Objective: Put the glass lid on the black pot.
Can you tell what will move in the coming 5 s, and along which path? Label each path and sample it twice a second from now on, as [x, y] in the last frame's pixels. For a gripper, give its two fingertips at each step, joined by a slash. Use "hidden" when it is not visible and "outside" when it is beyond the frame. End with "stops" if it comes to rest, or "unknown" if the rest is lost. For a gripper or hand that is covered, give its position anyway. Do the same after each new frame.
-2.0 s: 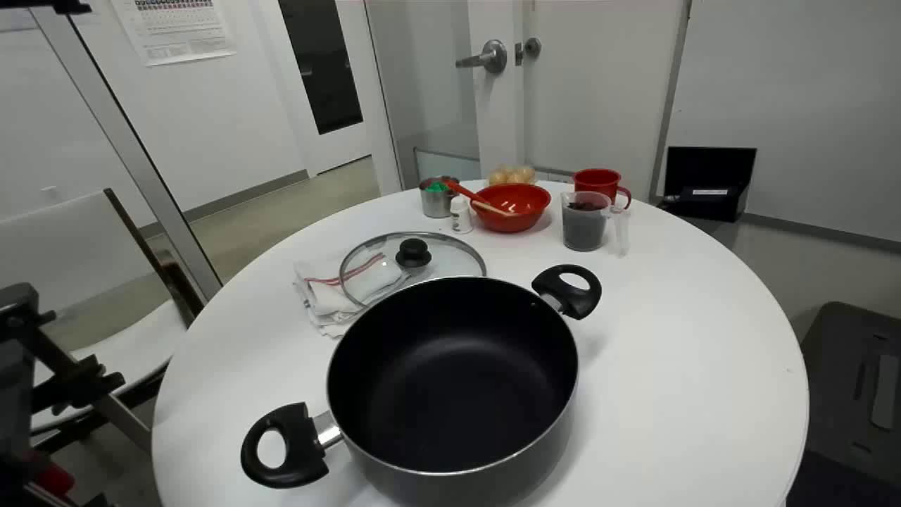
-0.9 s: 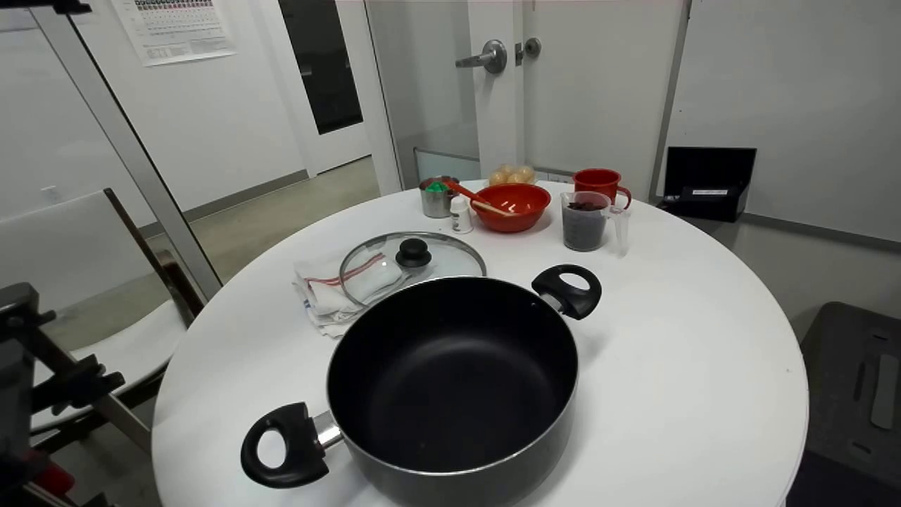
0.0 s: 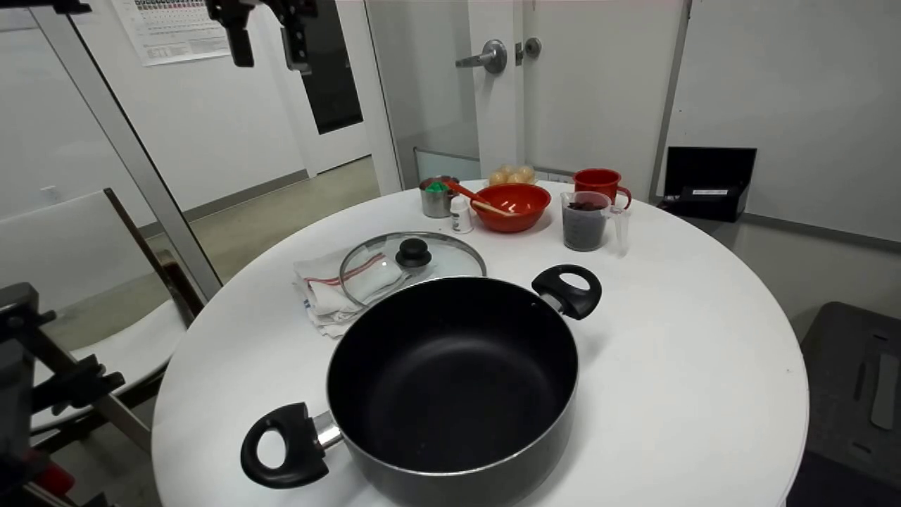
glass lid with black knob: [412, 269] [412, 269] [412, 269] [412, 269] [412, 269] [412, 269] [414, 270] [415, 268] [411, 254] [396, 226] [386, 201]
gripper: [297, 67]/[248, 65] [351, 160]/[309, 151] [387, 210]/[349, 198] [418, 240]/[383, 224] [431, 254]/[398, 234] [427, 260]/[395, 239] [425, 268]/[402, 252] [422, 263]/[405, 251] [419, 246]/[402, 235] [404, 215]/[386, 206] [390, 187]/[373, 179]

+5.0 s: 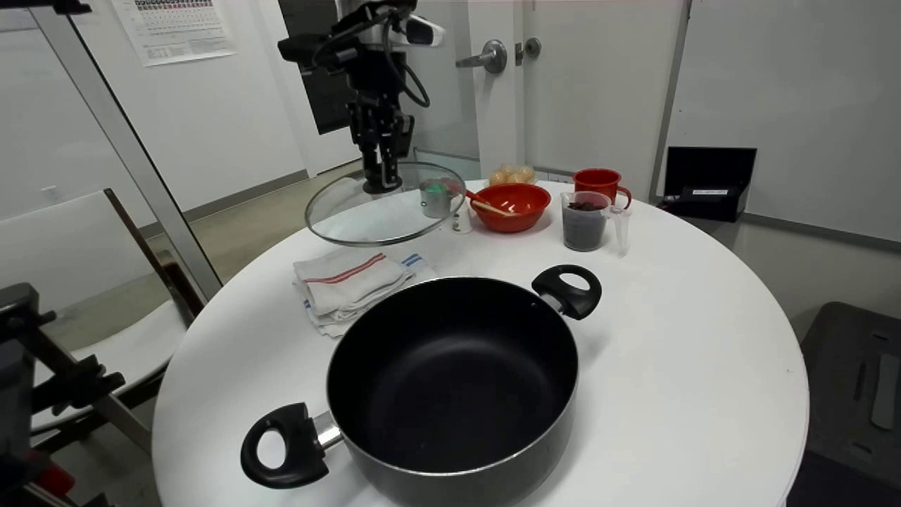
glass lid with black knob: [386, 201] [386, 224] [386, 248] [402, 280] [421, 301] [431, 320] [431, 345] [435, 354] [440, 363] [445, 362] [450, 358]
gripper: [390, 187]/[373, 179] [382, 190]/[370, 180] [381, 225]/[377, 207] [392, 261]/[396, 235] [407, 279]/[417, 250] [412, 291]/[430, 262] [410, 313]/[434, 283] [411, 330]/[437, 301] [419, 334]/[445, 306] [424, 332]/[449, 304] [429, 329]/[453, 301]

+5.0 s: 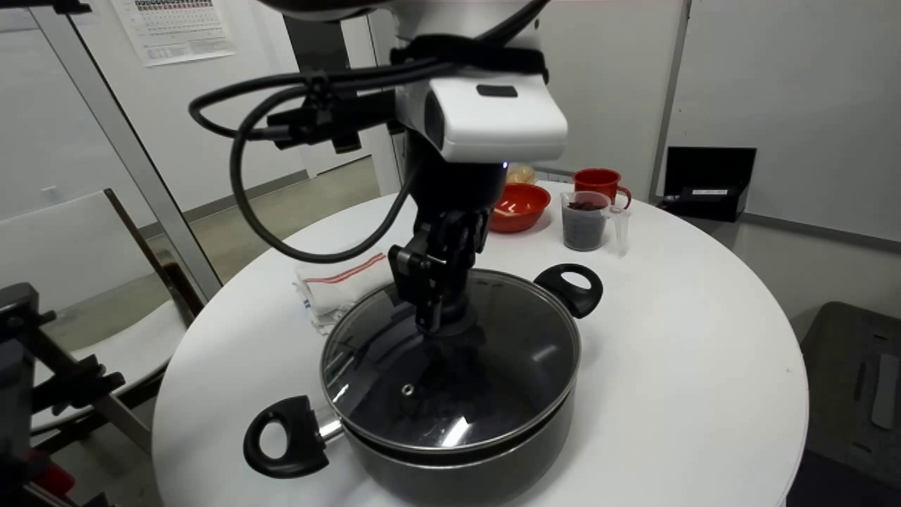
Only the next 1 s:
gripper: [429, 329]/[453, 301] [433, 326]/[456, 299] [425, 325]/[466, 277]

